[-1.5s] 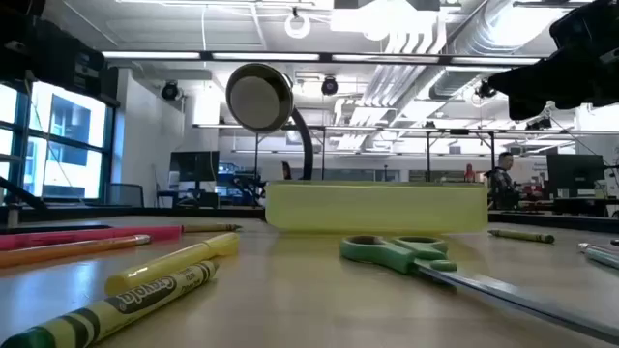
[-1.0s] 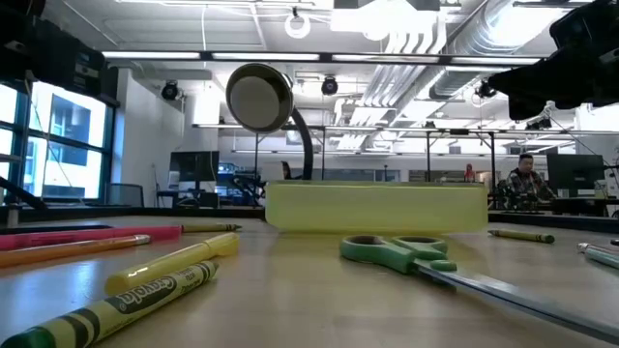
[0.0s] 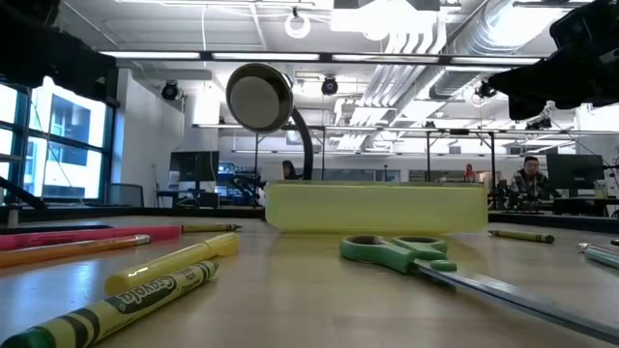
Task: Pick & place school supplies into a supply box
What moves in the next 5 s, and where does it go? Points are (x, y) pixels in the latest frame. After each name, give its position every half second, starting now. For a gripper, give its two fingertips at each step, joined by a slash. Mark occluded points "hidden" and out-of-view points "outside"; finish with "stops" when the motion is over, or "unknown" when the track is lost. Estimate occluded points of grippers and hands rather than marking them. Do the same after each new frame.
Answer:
robot's left gripper: (115, 62)/(76, 45) (97, 37)/(46, 8) (138, 69)/(117, 50) (137, 67)/(114, 48) (137, 66)/(114, 47) (140, 51)/(120, 25) (150, 73)/(150, 53) (150, 77)/(151, 59) (151, 72)/(146, 48) (158, 85)/(160, 67) (183, 80)/(192, 65)
robot's right gripper: (491, 82)/(491, 82) (491, 82)/(491, 82) (491, 82)/(491, 82) (491, 82)/(491, 82) (491, 82)/(491, 82) (487, 55)/(487, 55) (492, 40)/(492, 40) (489, 38)/(489, 38) (494, 22)/(494, 22) (483, 37)/(483, 37) (486, 26)/(486, 26)

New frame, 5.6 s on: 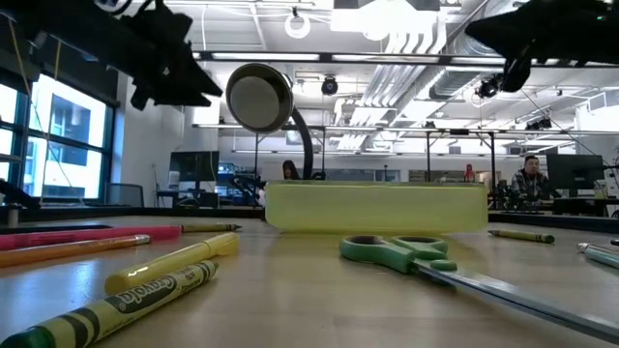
green crayon: (521, 236) (521, 236) (521, 236) (521, 236) (521, 236) (521, 236) (521, 236) (521, 236) (521, 236) (515, 223) (486, 157)
robot's left gripper: (214, 105)/(225, 94) (214, 133)/(226, 125) stops
robot's right gripper: (461, 31)/(461, 31) (412, 59)/(412, 59) (401, 39)/(401, 39) (400, 32)/(400, 32) (410, 71)/(414, 75) (488, 145)/(495, 150) (506, 194)/(517, 193) (517, 219)/(530, 216) (520, 243)/(532, 238) (528, 240)/(529, 239) (476, 157)/(477, 157)

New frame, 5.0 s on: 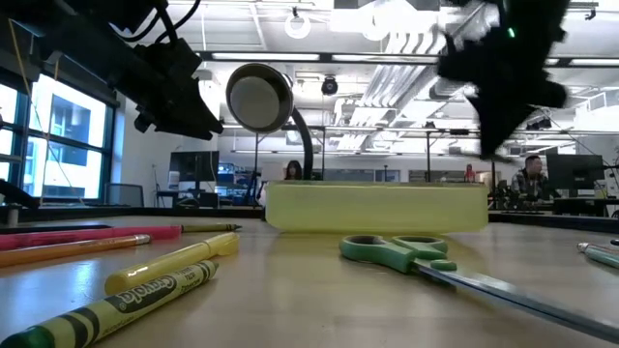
green crayon: (486, 157) (376, 135) (368, 171) hidden hidden hidden hidden hidden hidden hidden hidden
yellow-wrapped crayon: (209, 228) (209, 228) (209, 228) (209, 228) (209, 228) (209, 228) (209, 228) (209, 228) (219, 210) (233, 188) (246, 165)
robot's left gripper: (215, 137)/(225, 129) (215, 137)/(225, 129) (215, 137)/(226, 129) (215, 137)/(226, 129) (201, 164)/(208, 153) (192, 203)/(198, 194) (202, 199)/(209, 195) (213, 229)/(224, 229) (200, 245)/(215, 247) (203, 242)/(205, 242) (264, 161)/(265, 160)
robot's right gripper: (476, 157)/(477, 157) (380, 152)/(380, 152) (376, 189)/(376, 189) (375, 199)/(375, 202) (352, 168)/(355, 168) (344, 143)/(347, 142) (344, 143)/(347, 143) (343, 143)/(346, 144) (344, 144)/(346, 144) (343, 145)/(345, 145) (349, 96)/(351, 99)

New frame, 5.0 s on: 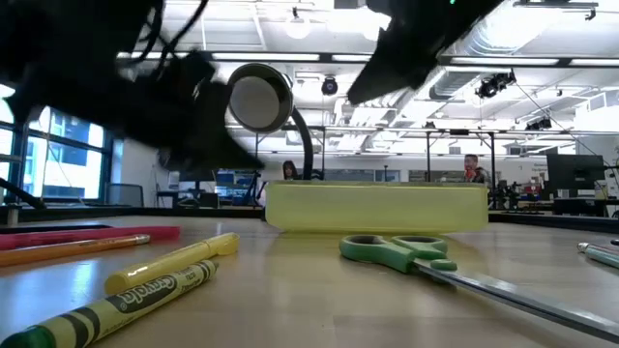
yellow-wrapped crayon: (246, 165) (330, 155) hidden hidden hidden hidden hidden hidden hidden hidden hidden
black marker: (50, 230) (50, 230) (50, 230) (50, 230) (50, 230) (50, 230) (50, 230) (50, 230) (50, 230) (64, 210) (98, 159)
robot's left gripper: (264, 161)/(265, 160) (341, 152)/(342, 151) (371, 195)/(376, 194) (369, 133)/(374, 129) (214, 63)/(218, 64) (90, 118)/(96, 117) (100, 202)/(103, 198) (85, 236)/(88, 234) (90, 246)/(92, 247) (103, 245)/(104, 246) (147, 196)/(148, 196)
robot's right gripper: (349, 96)/(351, 99) (369, 73)/(370, 78) (409, 111)/(413, 112) (409, 110)/(412, 112) (409, 111)/(412, 112) (405, 107)/(409, 108) (404, 107)/(408, 108) (404, 106)/(408, 108) (401, 104)/(406, 106) (402, 105)/(405, 106) (391, 95)/(394, 96)

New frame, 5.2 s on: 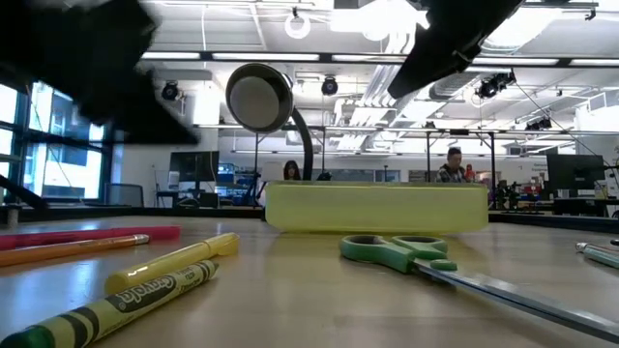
black marker: (111, 139) (220, 155) (328, 171) hidden hidden hidden hidden hidden hidden hidden hidden
gray pen: hidden hidden hidden hidden hidden hidden hidden hidden hidden (605, 238) (567, 162)
mint green pen: (602, 255) (602, 255) (602, 255) (602, 255) (602, 255) (602, 255) (602, 255) (602, 255) (600, 255) (598, 256) (588, 258)
black pen: (616, 243) (616, 243) (616, 243) (616, 243) (616, 243) (616, 243) (616, 243) (616, 243) (611, 243) (597, 244) (588, 246)
robot's left gripper: (202, 139)/(203, 138) (352, 115)/(353, 113) (405, 175)/(407, 173) (428, 215)/(434, 214) (422, 216)/(431, 215) (427, 162)/(437, 158) (429, 143)/(439, 136) (424, 152)/(434, 145) (425, 150)/(436, 143) (428, 136)/(438, 126) (389, 14)/outside
robot's right gripper: (390, 94)/(393, 95) (447, 122)/(450, 122) (468, 117)/(470, 117) (466, 113)/(468, 114) (489, 123)/(489, 125) (608, 134)/(601, 141) outside outside outside outside outside

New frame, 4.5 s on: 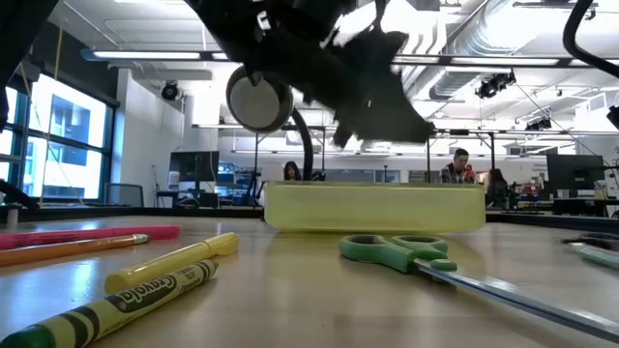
gray pen: (605, 238) (567, 162) (454, 129) (379, 157) hidden hidden hidden hidden hidden hidden hidden
mint green pen: (598, 256) (588, 258) stops
black pen: (597, 244) (588, 246) stops
yellow supply box: (374, 207) (374, 207) (374, 207) (375, 212) (383, 217) (396, 219) (395, 208) stops
robot's left gripper: (428, 136)/(438, 126) (389, 14)/outside outside outside (322, 6)/outside (315, 21)/(317, 6) (313, 24)/(315, 9) (311, 26)/(314, 11) (309, 30)/(313, 16) stops
robot's right gripper: outside outside (415, 124)/(415, 124) (369, 147)/(369, 147) (382, 215)/(382, 215) (381, 221)/(381, 222) (377, 208)/(375, 211) (381, 153)/(381, 158) (533, 142)/(531, 148) outside outside

